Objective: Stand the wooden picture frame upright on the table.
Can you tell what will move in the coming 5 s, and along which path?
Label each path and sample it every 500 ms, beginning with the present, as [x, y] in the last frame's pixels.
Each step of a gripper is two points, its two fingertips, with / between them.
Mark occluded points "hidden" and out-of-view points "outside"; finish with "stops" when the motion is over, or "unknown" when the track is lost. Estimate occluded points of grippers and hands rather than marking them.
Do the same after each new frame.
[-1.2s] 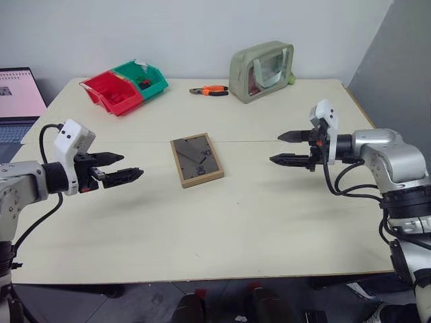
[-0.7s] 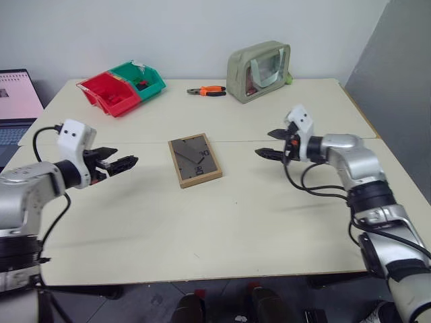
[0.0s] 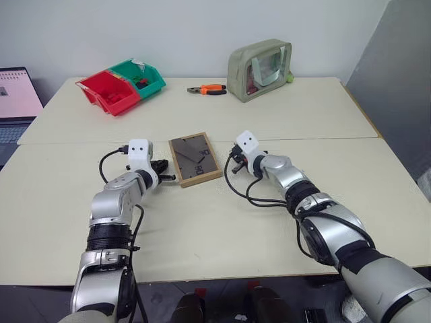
wooden picture frame: [196, 160] [200, 162] [210, 183] [218, 194] [225, 201] [225, 205] [220, 208] [219, 213] [216, 207] [210, 187] [203, 167]
left gripper: [176, 178]/[168, 163] [184, 185]/[178, 169] [187, 212]/[189, 191] [188, 218]/[189, 203] [189, 217]/[186, 213] [195, 214]/[190, 217] [209, 216]/[204, 220] [221, 221]/[214, 226] [221, 219]/[215, 223] [212, 202]/[207, 205] [204, 184]/[199, 187]
right gripper: [232, 172]/[230, 154] [226, 180]/[222, 163] [244, 207]/[233, 188] [256, 213]/[243, 193] [266, 211]/[253, 191] [263, 213]/[251, 191] [249, 217]/[239, 194] [245, 216]/[236, 193] [236, 209]/[230, 185] [218, 192]/[217, 166] [199, 176]/[204, 147]

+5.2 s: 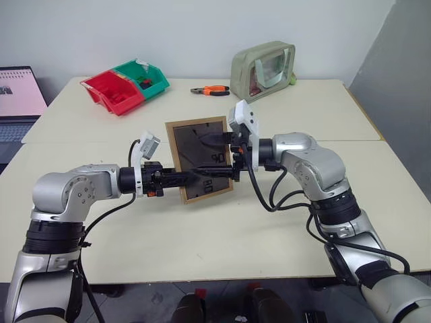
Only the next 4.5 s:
wooden picture frame: [201, 159] [203, 163] [211, 181] [219, 193] [224, 194] [219, 187] [223, 167] [213, 128] [190, 151] [190, 159]
left gripper: [200, 177]/[195, 180] [203, 180]/[198, 184] [208, 199]/[203, 202] [214, 212]/[208, 214] [218, 213]/[211, 216] [207, 190]/[201, 195] [161, 144]/[157, 153] [150, 146]/[123, 140] [157, 175]/[124, 165] [163, 182]/[133, 169]
right gripper: [191, 170]/[199, 139] [218, 181]/[223, 151] [247, 157]/[245, 164] [245, 148]/[244, 174] [235, 160]/[237, 175] [237, 162]/[239, 172] [246, 145]/[244, 158] [229, 138]/[231, 133] [202, 168]/[206, 161] [203, 192]/[211, 179]

